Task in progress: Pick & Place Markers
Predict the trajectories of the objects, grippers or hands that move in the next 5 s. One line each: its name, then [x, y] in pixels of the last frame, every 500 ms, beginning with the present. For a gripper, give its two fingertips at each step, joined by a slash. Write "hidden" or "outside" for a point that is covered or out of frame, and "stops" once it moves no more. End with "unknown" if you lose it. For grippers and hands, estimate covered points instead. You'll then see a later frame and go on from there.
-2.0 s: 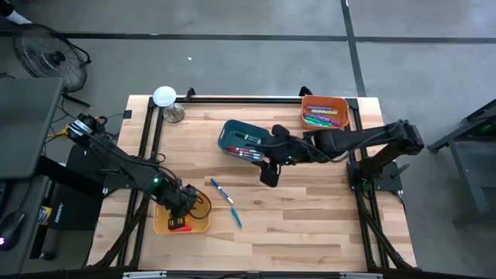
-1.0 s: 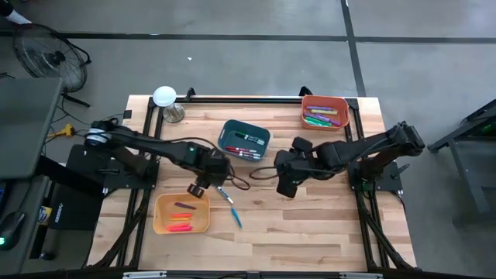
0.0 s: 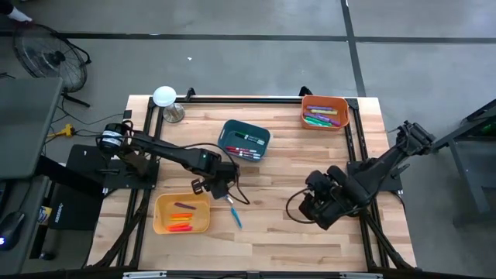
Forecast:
blue and white marker: [222, 191] [222, 191] [222, 191] [223, 191] [224, 191] [228, 190] [243, 185] [274, 176] [279, 169] [263, 136] [254, 137]
robot's left gripper: [225, 183]/[218, 186] [224, 181]/[217, 184] [221, 183]/[215, 186] [221, 184]/[218, 186] [220, 185]/[219, 185] [221, 182]/[220, 183] [236, 179]/[236, 180] [267, 172]/[266, 172] [274, 166]/[274, 166] [256, 137]/[256, 138] [240, 133]/[239, 133]
robot's right gripper: [304, 191]/[311, 182] [304, 192]/[312, 183] [304, 193]/[311, 184] [304, 193]/[311, 184] [304, 193]/[311, 184] [303, 192]/[311, 183] [301, 189]/[308, 179] [292, 186]/[297, 174] [292, 191]/[295, 178] [297, 188]/[300, 175] [297, 184]/[302, 172]

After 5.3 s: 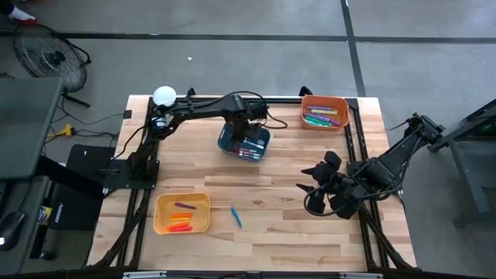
robot's left gripper: [240, 140]/[240, 140] [241, 139]/[240, 141] [236, 140]/[235, 144] [233, 153]/[233, 157] [236, 171]/[237, 175] [238, 196]/[242, 199] [236, 212]/[241, 213] [237, 222]/[242, 221] [236, 220]/[241, 218] [237, 213]/[247, 209] [231, 219]/[240, 214]
robot's right gripper: [297, 184]/[302, 172] [298, 183]/[303, 172] [299, 184]/[304, 172] [301, 185]/[304, 173] [302, 185]/[306, 172] [312, 173]/[316, 161] [323, 159]/[327, 147] [335, 156]/[338, 145] [345, 164]/[344, 151] stops

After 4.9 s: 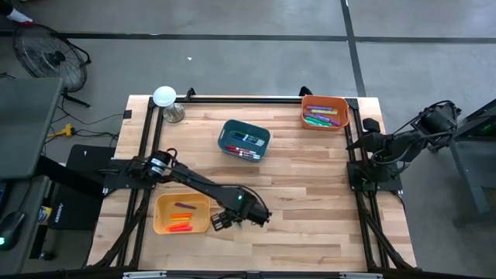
robot's left gripper: [231, 221]/[240, 216] [233, 220]/[242, 216] [237, 220]/[240, 219] [238, 220]/[239, 219] [237, 211]/[238, 211] [232, 206]/[233, 206] [217, 226]/[218, 226] [217, 211]/[218, 211] [193, 190]/[194, 190] [174, 205]/[174, 206] [178, 208]/[178, 209]
robot's right gripper: [348, 163]/[346, 151] [349, 164]/[347, 152] [352, 165]/[349, 152] [356, 162]/[353, 150] [356, 161]/[354, 148] [356, 160]/[354, 148] [356, 160]/[354, 147] [356, 160]/[354, 147] [352, 153]/[351, 141] [345, 146]/[347, 134] [338, 150]/[341, 137]

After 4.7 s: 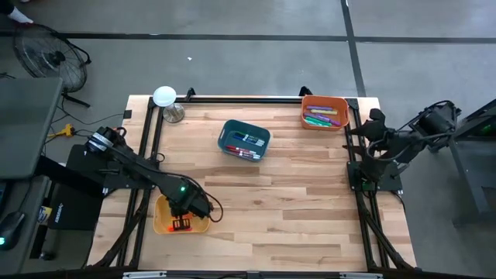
robot's left gripper: [177, 209]/[178, 209] [179, 206]/[179, 210] [191, 197]/[192, 201] [210, 151]/[211, 152] [207, 135]/[208, 137] [194, 144]/[195, 145] [186, 148]/[187, 150] [188, 145]/[188, 147] [187, 146]/[188, 148] [189, 146]/[190, 148] [193, 140]/[194, 143]
robot's right gripper: [342, 147]/[345, 134] [338, 150]/[341, 138] [342, 150]/[345, 139] [360, 126]/[363, 117] [352, 130]/[355, 123] [338, 130]/[341, 125] [333, 127]/[338, 123] [316, 143]/[320, 137] [309, 154]/[311, 147] stops

